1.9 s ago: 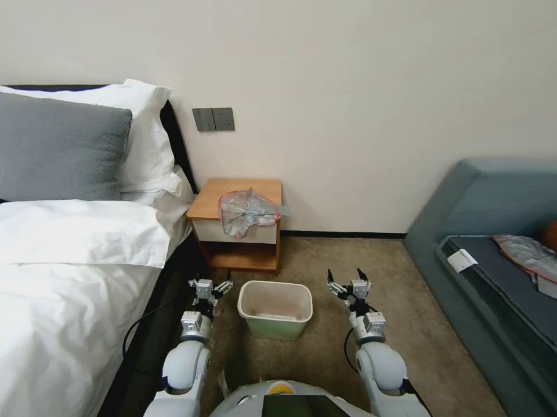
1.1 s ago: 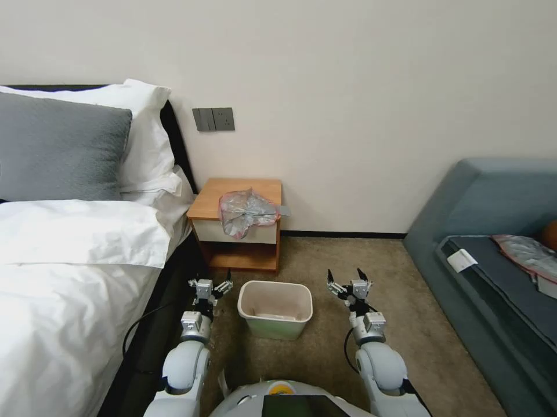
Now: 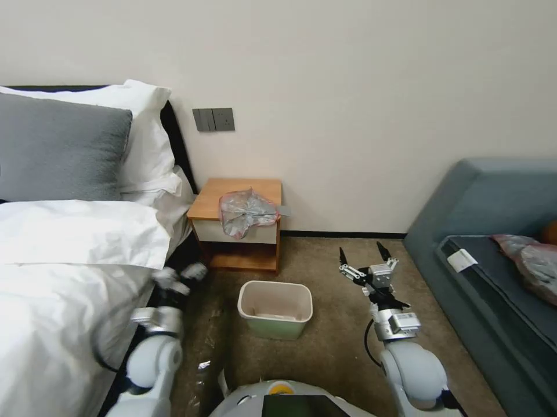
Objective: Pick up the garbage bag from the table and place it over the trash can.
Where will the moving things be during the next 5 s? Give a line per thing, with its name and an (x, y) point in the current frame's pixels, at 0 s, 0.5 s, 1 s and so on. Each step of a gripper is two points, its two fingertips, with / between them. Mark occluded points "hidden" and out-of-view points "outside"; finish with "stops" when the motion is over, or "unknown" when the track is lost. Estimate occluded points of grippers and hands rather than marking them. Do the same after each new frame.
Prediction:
gray garbage bag: (247, 212) (247, 212) (247, 212) (247, 212) (247, 212) (247, 212) (247, 212) (247, 215) (248, 238) (248, 281) (249, 301)
robot's left gripper: (174, 255)/(203, 250) (187, 261)/(216, 259) (183, 258)/(213, 256) (189, 261)/(217, 259) (191, 261)/(219, 259) (190, 261)/(219, 259) (189, 261)/(218, 258) (184, 260)/(214, 257) (176, 256)/(206, 251) stops
robot's right gripper: (377, 243)/(340, 249) (357, 228)/(328, 243) (331, 215)/(311, 234) (312, 206)/(299, 226) (294, 201)/(285, 221) (287, 203)/(283, 215) (284, 210)/(284, 210) (284, 209)/(284, 209) (287, 234)/(287, 234) (284, 269)/(284, 269) (287, 286)/(287, 286)

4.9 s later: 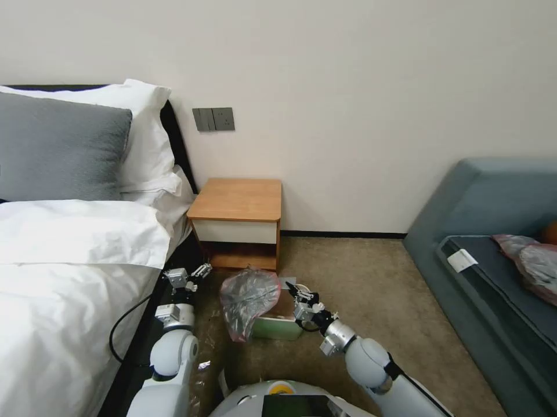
robot's left gripper: (176, 255)/(206, 250) (182, 255)/(211, 251) (195, 256)/(224, 255) (205, 259)/(233, 259) (238, 280)/(263, 280) (229, 293)/(255, 289) (231, 297)/(255, 294) (231, 300)/(255, 297) (230, 300)/(252, 294) (241, 302)/(250, 300) (242, 298)/(243, 298)
robot's right gripper: (286, 284)/(286, 284) (292, 288)/(288, 294) (313, 281)/(302, 301) (315, 279)/(300, 306) (319, 275)/(303, 301) stops

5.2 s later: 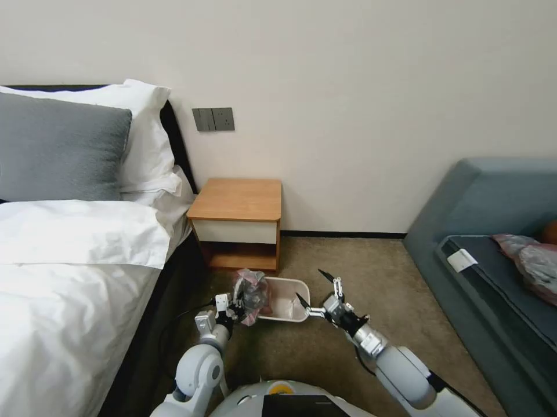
gray garbage bag: (252, 295) (255, 283) (256, 283) (257, 283) (257, 283) (259, 283) (267, 280) (267, 277) (259, 270) stops
light green trash can: (272, 299) (278, 286) (279, 284) (280, 283) (280, 283) (281, 284) (282, 287) (280, 286) (271, 274) stops
robot's left gripper: (242, 291)/(243, 291) (245, 276)/(247, 276) (246, 276)/(247, 276) (247, 278)/(248, 277) (247, 278)/(249, 278) (248, 280)/(249, 279) (252, 280)/(253, 280) (247, 275)/(248, 275) (237, 268)/(238, 268) stops
robot's right gripper: (318, 269)/(295, 291) (289, 258)/(264, 280) (279, 251)/(262, 275) (272, 257)/(265, 268) (269, 264)/(269, 264) (270, 258)/(270, 259) (281, 247)/(281, 247) (300, 241)/(300, 241) (306, 241)/(296, 249) (285, 265)/(261, 280) (288, 267)/(267, 274)

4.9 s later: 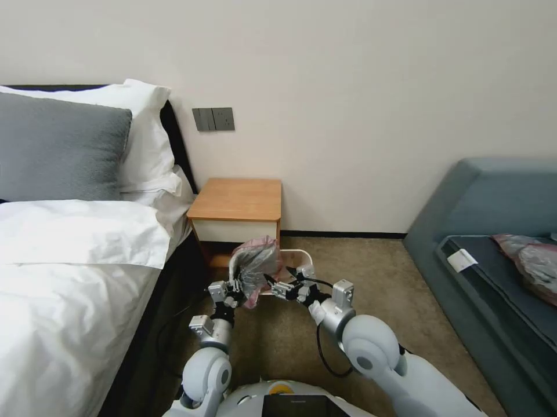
gray garbage bag: (258, 269) (259, 268) (258, 267) (258, 266) (258, 267) (258, 270) (259, 271) (260, 270) (263, 273) (267, 276) (269, 276)
light green trash can: (272, 272) (275, 273) (272, 271) (270, 268) (267, 267) (263, 265) (259, 263) (261, 262) (263, 266) (267, 269) (270, 270)
robot's left gripper: (238, 267)/(239, 267) (240, 267)/(241, 266) (241, 267)/(242, 266) (238, 266)/(239, 265) (230, 259)/(232, 259) (227, 258)/(228, 258) (225, 257)/(226, 256) (225, 258)/(226, 257) (230, 259)/(231, 259) (233, 261)/(234, 260) (235, 260)/(236, 260)
robot's right gripper: (287, 268)/(265, 275) (283, 267)/(267, 272) (273, 269)/(272, 270) (272, 267)/(271, 267) (284, 274)/(284, 274) (300, 273)/(300, 273) (311, 273)/(311, 273) (310, 265)/(308, 266) (307, 244)/(288, 258) (304, 251)/(281, 275) (301, 258)/(291, 269)

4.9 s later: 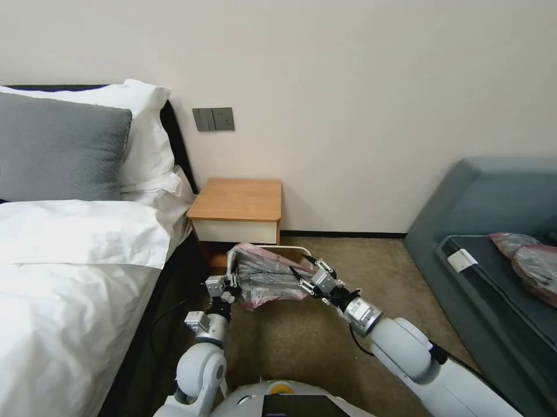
gray garbage bag: (269, 276) (270, 276) (276, 276) (278, 270) (271, 259) (263, 251) (264, 254) (265, 257) stops
light green trash can: (270, 270) (272, 270) (275, 272) (274, 268) (266, 257) (258, 250) (260, 253) (261, 255) stops
robot's left gripper: (235, 260)/(236, 260) (236, 260)/(238, 259) (237, 261)/(238, 261) (237, 253)/(238, 252) (227, 247)/(228, 247) (220, 247)/(220, 247) (225, 254)/(226, 253) (228, 256)/(229, 256) stops
robot's right gripper: (302, 256)/(290, 269) (296, 266)/(296, 267) (307, 252)/(307, 252) (320, 246)/(320, 246) (322, 242)/(314, 249) (331, 232)/(307, 251) (315, 266)/(290, 267) (295, 273)/(271, 273) (292, 285)/(268, 287) (288, 278)/(266, 281) (298, 268)/(276, 268)

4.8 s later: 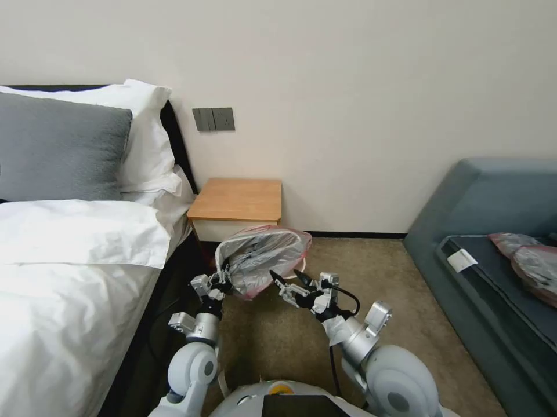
gray garbage bag: (264, 259) (266, 259) (267, 259) (266, 258) (264, 257) (261, 254) (263, 252) (268, 251) (272, 249) (272, 253) (267, 278)
light green trash can: (261, 257) (264, 258) (265, 258) (264, 257) (262, 256) (258, 254) (259, 252) (265, 251) (271, 249) (271, 254) (267, 280)
robot's left gripper: (226, 257)/(227, 257) (229, 257)/(230, 256) (230, 256)/(231, 256) (230, 256)/(231, 255) (226, 255)/(227, 255) (221, 252)/(222, 252) (222, 252)/(223, 251) (231, 254)/(232, 254) (235, 253)/(236, 252) (232, 257)/(233, 256) (229, 279)/(230, 279)
robot's right gripper: (294, 271)/(271, 272) (298, 266)/(276, 266) (291, 265)/(281, 265) (289, 262)/(289, 262) (291, 268)/(291, 268) (291, 275)/(291, 275) (300, 270)/(300, 270) (303, 263)/(303, 263) (309, 266)/(309, 266) (311, 274)/(309, 274) (339, 254)/(318, 263)

